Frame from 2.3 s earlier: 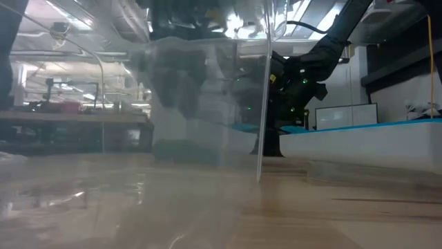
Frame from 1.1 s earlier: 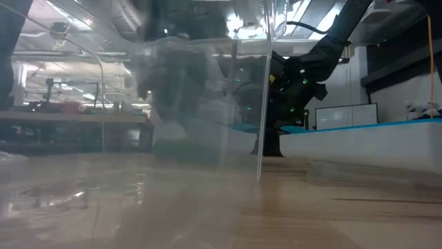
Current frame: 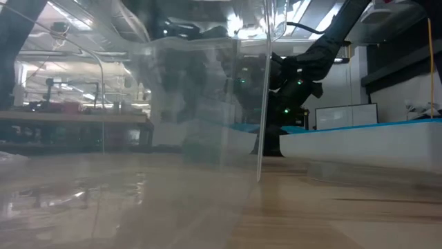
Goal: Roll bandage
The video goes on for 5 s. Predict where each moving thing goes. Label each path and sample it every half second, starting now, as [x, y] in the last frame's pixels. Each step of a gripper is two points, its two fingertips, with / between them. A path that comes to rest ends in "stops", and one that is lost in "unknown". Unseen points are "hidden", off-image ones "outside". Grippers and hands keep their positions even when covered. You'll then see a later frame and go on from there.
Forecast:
robot's left gripper: [228, 141]/[228, 141] [215, 127]/[215, 127] [210, 138]/[210, 138] [219, 142]/[219, 142] [224, 146]/[224, 146] [225, 148]/[225, 148] [219, 133]/[219, 133] [213, 143]/[213, 143] [224, 146]/[224, 146] [219, 148]/[219, 148] [220, 152]/[220, 152]
robot's right gripper: [240, 158]/[240, 158] [240, 154]/[240, 153] [242, 152]/[242, 152] [241, 151]/[241, 151] [241, 151]/[241, 151] [246, 152]/[246, 151] [247, 152]/[247, 152] [247, 153]/[247, 152] [246, 153]/[246, 152] [250, 151]/[250, 151] [254, 151]/[254, 150]

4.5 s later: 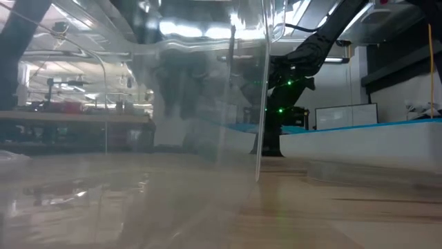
clear plastic bin: [128, 118] [123, 116] stops
robot's left gripper: [219, 148]/[219, 148] [220, 152]/[220, 152] [218, 151]/[218, 151] [212, 153]/[212, 153] [221, 138]/[221, 138] [225, 96]/[225, 96] [212, 60]/[212, 60] [162, 34]/[162, 34] [99, 42]/[99, 42] [89, 45]/[89, 45] [73, 88]/[75, 89]
robot's right gripper: [250, 151]/[250, 151] [254, 151]/[254, 150] [260, 148]/[260, 147] [280, 151]/[280, 151] [288, 148]/[288, 148] [289, 133]/[289, 133] [295, 126]/[295, 126] [295, 109]/[295, 108] [304, 78]/[304, 78] [317, 88]/[317, 89] [314, 81]/[314, 82]

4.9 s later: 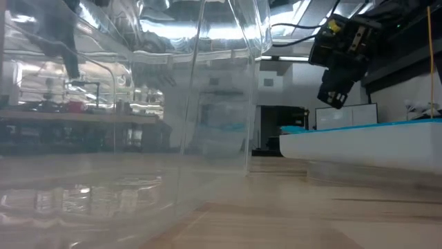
clear plastic bag: hidden hidden hidden hidden hidden hidden hidden [36, 147] [55, 137] [87, 121] [114, 102]
robot's left gripper: [79, 84]/[80, 84] outside outside outside outside outside outside outside [58, 126]/[58, 126] [84, 108]/[84, 108] [119, 81]/[119, 81]
robot's right gripper: [320, 87]/[320, 88] [310, 67]/[309, 68] [307, 67]/[298, 78] [308, 62]/[297, 76] [309, 61]/[297, 75] [309, 60]/[298, 75] [309, 60]/[298, 75] [309, 61]/[297, 75] [307, 62]/[296, 76] [303, 66]/[294, 79] [303, 66]/[294, 79]

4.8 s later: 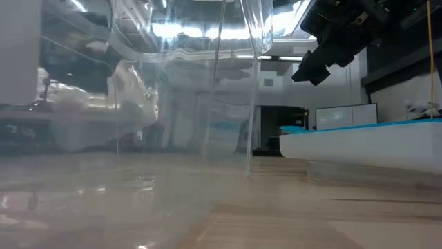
clear plastic bag: [106, 111] [126, 88] [146, 65] [160, 59] [171, 57] [178, 56] stops
robot's left gripper: [106, 95]/[106, 95] [128, 61]/[128, 61] [134, 54]/[134, 54] [141, 53]/[141, 53] [157, 46]/[157, 46] [167, 41]/[167, 41] [168, 42]/[168, 42] [168, 42]/[168, 42] [168, 42]/[168, 42] [169, 42]/[169, 42] [172, 39]/[172, 39]
robot's right gripper: [303, 66]/[294, 79] [304, 67]/[293, 79] [303, 66]/[293, 78] [285, 58]/[278, 68] [265, 28]/[260, 37] [244, 33]/[242, 43] [224, 23]/[221, 35] [219, 31]/[216, 43] [216, 36]/[213, 47] [212, 42]/[212, 53] [213, 44]/[212, 53]

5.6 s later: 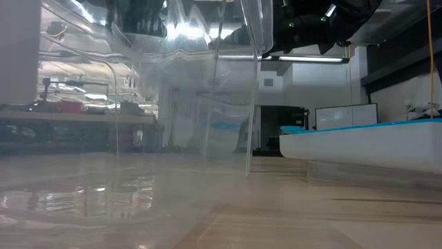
clear plastic bag: [180, 55] [185, 57] [189, 64] [195, 74] [198, 84] [200, 90] [200, 92] [201, 92] [203, 95] [205, 99] [207, 103]
robot's left gripper: [173, 38]/[173, 38] [167, 40]/[174, 40] [181, 43]/[189, 41] [196, 34]/[202, 31] [201, 38]/[208, 33] [211, 53]/[216, 48] [217, 58]/[222, 52] [218, 57]/[224, 52] [218, 57]/[223, 51] [218, 62]/[223, 55] [220, 81]/[229, 66]
robot's right gripper: [212, 47]/[212, 48] [213, 51]/[213, 51] [220, 63]/[220, 63] [225, 69]/[225, 69] [228, 66]/[228, 66] [226, 59]/[226, 59] [226, 63]/[226, 63] [232, 67]/[232, 67] [239, 68]/[239, 68] stops

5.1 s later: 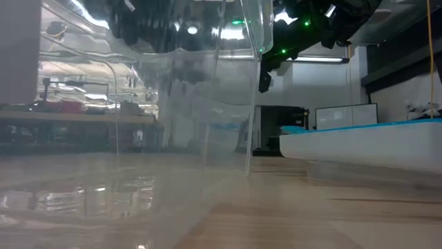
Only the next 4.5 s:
robot's left gripper: [221, 80]/[230, 65] [223, 73]/[231, 60] [222, 78]/[230, 65] [219, 79]/[227, 66] [217, 81]/[224, 68] [218, 85]/[218, 85] stops
robot's right gripper: [239, 71]/[239, 71] [239, 71]/[239, 71] [239, 70]/[239, 70] [239, 70]/[239, 70] [233, 63]/[233, 63] [240, 62]/[240, 62] [241, 64]/[241, 63] [237, 75]/[241, 68] [236, 75]/[241, 67] [227, 69]/[230, 62]

